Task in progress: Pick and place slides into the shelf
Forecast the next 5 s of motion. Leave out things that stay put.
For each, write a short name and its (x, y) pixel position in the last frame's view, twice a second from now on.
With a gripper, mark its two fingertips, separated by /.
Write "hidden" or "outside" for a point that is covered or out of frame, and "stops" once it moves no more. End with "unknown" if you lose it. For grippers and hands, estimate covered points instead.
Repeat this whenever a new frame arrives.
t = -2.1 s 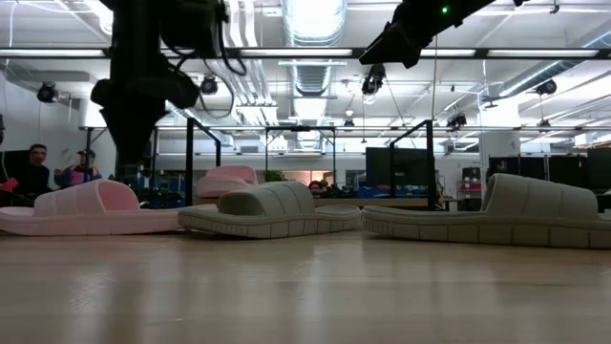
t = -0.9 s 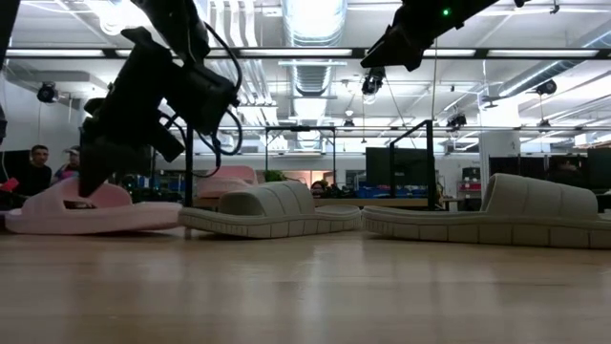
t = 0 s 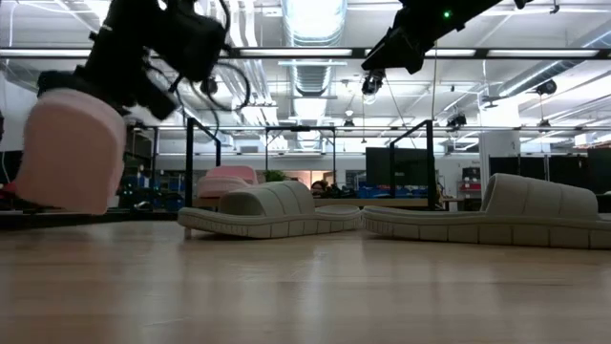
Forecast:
pink slide sandal: (71, 152) (90, 104) (127, 79) (204, 68) (259, 86) (282, 113) (286, 150) (281, 171) (280, 176) (277, 180) (275, 182)
robot's left gripper: (84, 151)/(84, 151) (116, 116)/(116, 116) (144, 97)/(144, 97) (230, 67)/(230, 67) (258, 66)/(258, 66) (273, 103)/(273, 103) (280, 137)/(280, 137) (276, 155)/(276, 155) (277, 162)/(277, 162) (277, 166)/(277, 166) (279, 168)/(279, 174)

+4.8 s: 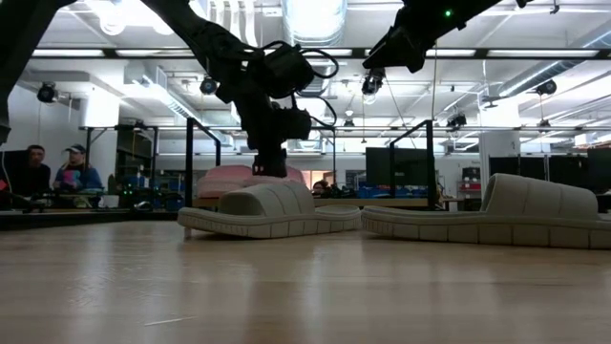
robot's left gripper: (280, 169)/(280, 172) (278, 164)/(279, 176) (293, 154)/(294, 166) (290, 157)/(289, 170) (287, 161)/(286, 173) (286, 166)/(285, 175) (286, 171)/(286, 171) (282, 170)/(282, 170) (279, 172)/(279, 172) (280, 168)/(279, 173) (288, 146)/(288, 157)

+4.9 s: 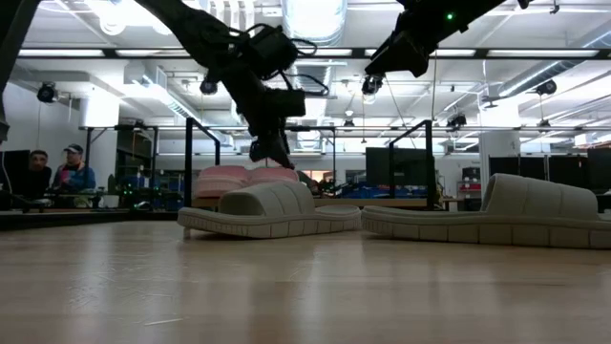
grey slide sandal: (270, 212) (270, 212) (270, 212) (270, 212) (270, 212) (270, 212) (272, 211) (274, 209) (276, 207) (277, 197) (277, 172)
robot's left gripper: (288, 154)/(288, 164) (290, 81)/(289, 79) (251, 70)/(245, 69) (244, 98)/(237, 103) (241, 140)/(228, 149) (243, 176)/(231, 192) (252, 176)/(243, 194) (256, 174)/(249, 191) (254, 182)/(252, 187) (254, 178)/(254, 178) (252, 135)/(252, 135)
robot's right gripper: (367, 71)/(371, 61) (367, 71)/(371, 61) (367, 71)/(371, 61) (369, 77)/(374, 67) (370, 78)/(374, 68) (370, 78)/(374, 68) (371, 81)/(375, 71) (373, 83)/(376, 73) (373, 83)/(376, 73) (373, 83)/(376, 73) (365, 70)/(366, 62)

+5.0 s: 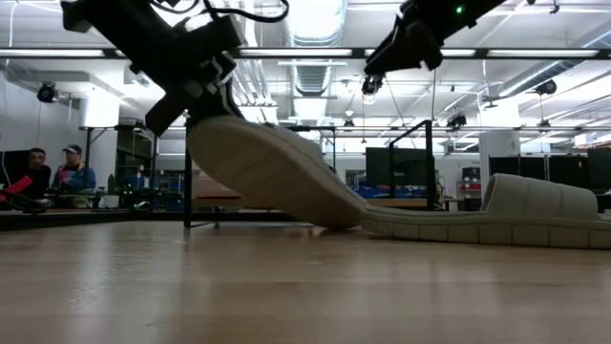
grey slide sandal: (277, 172) (273, 142) (289, 116) (305, 93) (312, 82) (315, 79) (330, 57) (354, 22) (368, 1) stops
robot's left gripper: (252, 135)/(252, 135) (247, 107)/(247, 107) (260, 84)/(260, 84) (272, 64)/(272, 64) (279, 53)/(279, 53) (279, 47)/(279, 48) outside outside outside outside outside
robot's right gripper: (365, 70)/(366, 62) (374, 63)/(365, 56) (377, 97)/(365, 82) (365, 105)/(357, 87) (362, 102)/(356, 88) (359, 97)/(358, 94) (360, 68)/(359, 65) outside outside outside outside

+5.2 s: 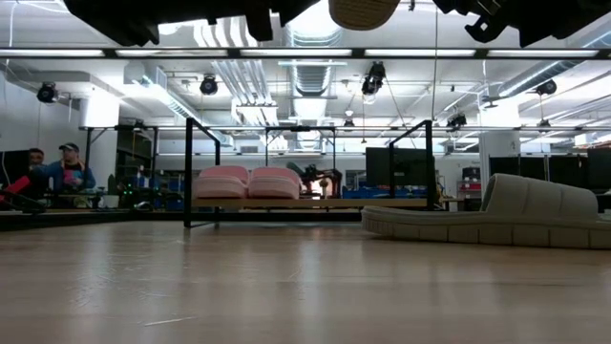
grey slide sandal: (365, 3) (366, 3) (365, 3) (346, 9) (304, 7) (283, 17) (296, 33) (308, 47) (316, 46) (323, 46) (339, 57)
robot's left gripper: outside outside outside (319, 12)/(321, 15) (266, 15)/(267, 18) (243, 48)/(245, 51) (250, 72)/(251, 76) (251, 71)/(252, 74) (252, 70)/(253, 73) (247, 64)/(250, 71) (218, 56)/(226, 63)
robot's right gripper: outside outside outside outside (384, 0)/outside outside outside outside outside outside (370, 14)/(370, 13)

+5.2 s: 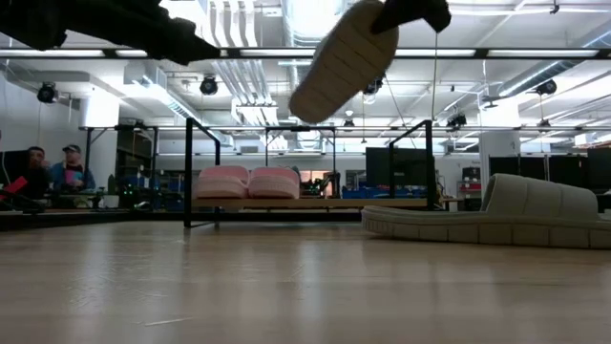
grey slide sandal: (345, 61) (361, 104) (372, 143) (383, 160) (392, 169) (393, 177) (393, 183) stops
robot's left gripper: (209, 49)/(218, 52) (212, 54)/(221, 57) (209, 51)/(217, 54) (208, 55)/(216, 59) (207, 61)/(214, 65) (206, 62)/(214, 66) stops
robot's right gripper: (372, 29)/(372, 28) (376, 86)/(376, 85) (376, 133)/(376, 132) (392, 145)/(392, 144) (397, 154)/(397, 153) (398, 176)/(396, 167) (404, 188)/(398, 175) (411, 148)/(406, 136) (450, 53)/(438, 54) (586, 81)/(540, 90) (553, 87)/(509, 96)

